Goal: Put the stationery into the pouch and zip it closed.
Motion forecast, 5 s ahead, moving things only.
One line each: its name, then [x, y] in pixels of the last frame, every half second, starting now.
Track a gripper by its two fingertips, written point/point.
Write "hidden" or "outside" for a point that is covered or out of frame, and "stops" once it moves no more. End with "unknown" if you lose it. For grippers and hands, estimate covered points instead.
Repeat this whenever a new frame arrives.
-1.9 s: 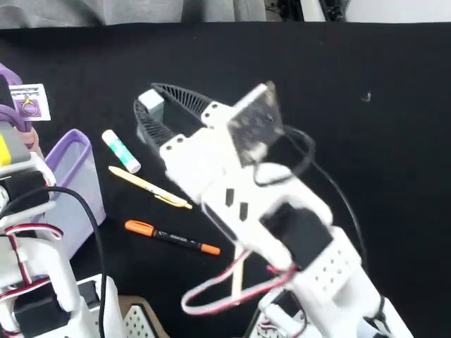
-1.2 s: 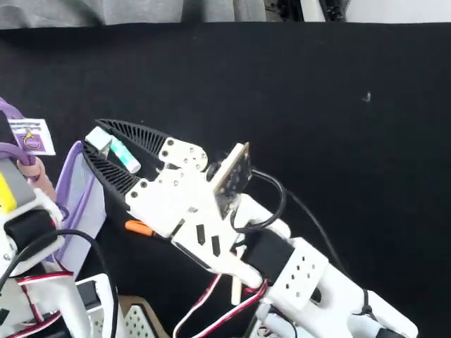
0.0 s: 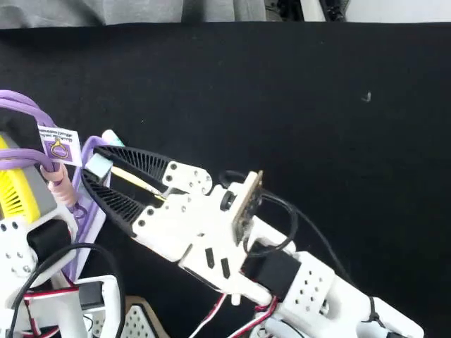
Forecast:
green and white eraser: [98, 170] [99, 165] [101, 161] [119, 158] [127, 164] [128, 177] [124, 170] [110, 178] [102, 187] [112, 181] [119, 173]
purple mesh zipper pouch: [85, 208] [91, 207] [97, 206] [108, 206] [117, 207] [114, 212] [110, 206] [109, 203] stops
right gripper: [82, 171]/[95, 148] [83, 164]/[94, 143] [83, 156]/[92, 139] [99, 151]/[111, 135] [107, 158]/[120, 141] [111, 170]/[124, 155] [106, 185]/[131, 147] [87, 189]/[110, 152] [77, 191]/[93, 165] [91, 184]/[103, 163] [100, 174]/[113, 154]

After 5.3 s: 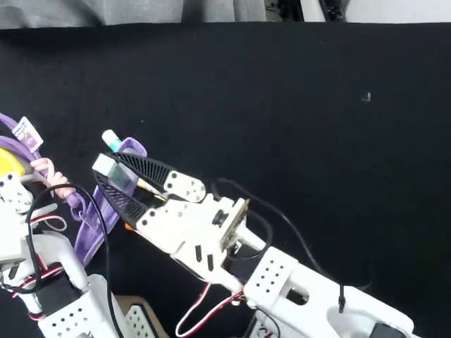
green and white eraser: [113, 171] [119, 162] stops
right gripper: [94, 171]/[107, 154] [104, 167]/[136, 124] [162, 166]/[198, 140] [220, 166]/[259, 155] [231, 180]/[267, 175] [230, 199]/[261, 196] [231, 210]/[257, 209] [233, 211]/[255, 210] [235, 213]/[252, 212] stops

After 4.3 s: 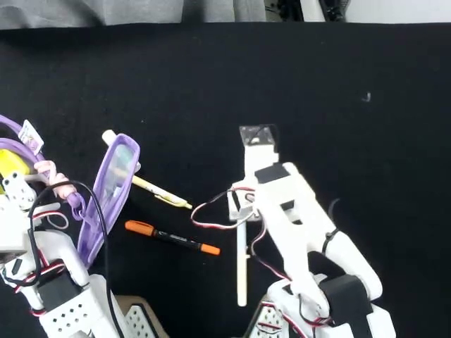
green and white eraser: [121, 163] [121, 163] [121, 163] [121, 163] [121, 163] [121, 163] [121, 163] [124, 169] [123, 170] [123, 176] [124, 185]
blue and cream pen: [242, 255] [242, 255] [242, 255] [240, 254] [236, 255] [234, 252] [221, 151] [196, 101] [156, 123] [137, 148] [131, 176]
right gripper: [236, 213]/[251, 213] [235, 214]/[250, 213] [234, 214]/[249, 213] [234, 213]/[247, 213] [228, 212]/[240, 211] [221, 210]/[234, 207] [209, 108]/[225, 104] [189, 58]/[204, 49] [150, 86]/[164, 73] [133, 121]/[146, 108] [131, 160]/[142, 149]

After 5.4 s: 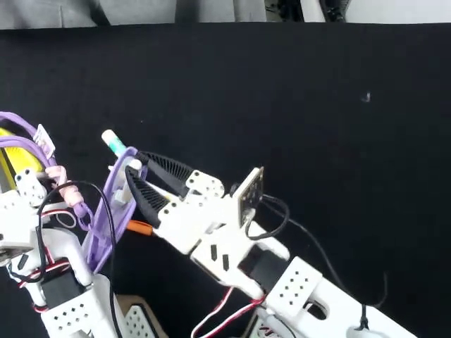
green and white eraser: [123, 189] [132, 185] [116, 181] [105, 181] [98, 182] [100, 178] [100, 175] [95, 171] [86, 169] stops
purple mesh zipper pouch: [112, 208] [123, 191] [105, 194] [96, 196] [91, 197] [93, 196] [94, 195] [89, 196] [82, 197] stops
blue and cream pen: [128, 184] [147, 175] [123, 175] [111, 175] [103, 177] [101, 182] [99, 184] [93, 186] [86, 188] stops
right gripper: [127, 167]/[137, 153] [121, 178]/[173, 135] [161, 209]/[213, 165] [168, 199]/[223, 154] [160, 177]/[217, 135] [127, 148]/[177, 123] [145, 133]/[194, 121] [195, 164]/[237, 149] [179, 210]/[202, 184] [169, 217]/[189, 190] [161, 205]/[175, 185]

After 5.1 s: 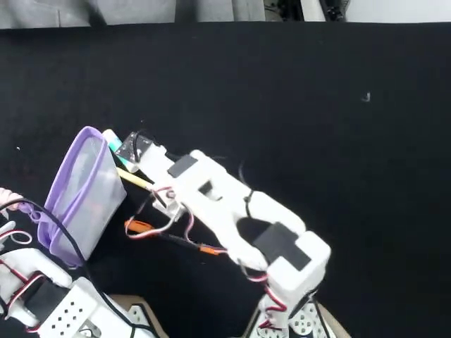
yellow pen: [150, 187] [151, 186] [161, 183] hidden hidden hidden [163, 177] [173, 166] [187, 122] [177, 77] [125, 88]
green and white glue stick: [121, 151] [121, 151] [125, 148] hidden hidden hidden [128, 136] [129, 135] [128, 134] [128, 134] hidden
right gripper: [159, 201]/[172, 183] [158, 197]/[166, 184] [167, 193]/[173, 182] [156, 185]/[163, 175] [141, 177]/[148, 166] [130, 170]/[138, 160] [130, 165]/[137, 155] [135, 153]/[142, 143] [151, 104]/[161, 95] [147, 54]/[161, 45] [93, 60]/[109, 49]

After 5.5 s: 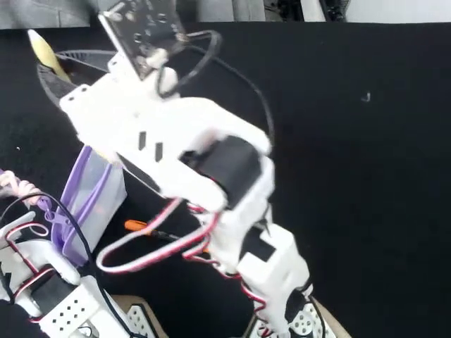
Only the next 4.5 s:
yellow pen: [73, 99] [58, 92] [69, 114] [109, 133] [104, 131] [80, 126] [75, 150] [76, 188] [73, 206] [79, 215]
right gripper: [39, 66]/[56, 54] [21, 68]/[37, 56] [38, 82]/[56, 72] [88, 105]/[109, 90] [84, 103]/[105, 89] [60, 101]/[78, 88] [58, 133]/[82, 107] [62, 179]/[99, 131] [97, 170]/[156, 104] [104, 167]/[139, 115]

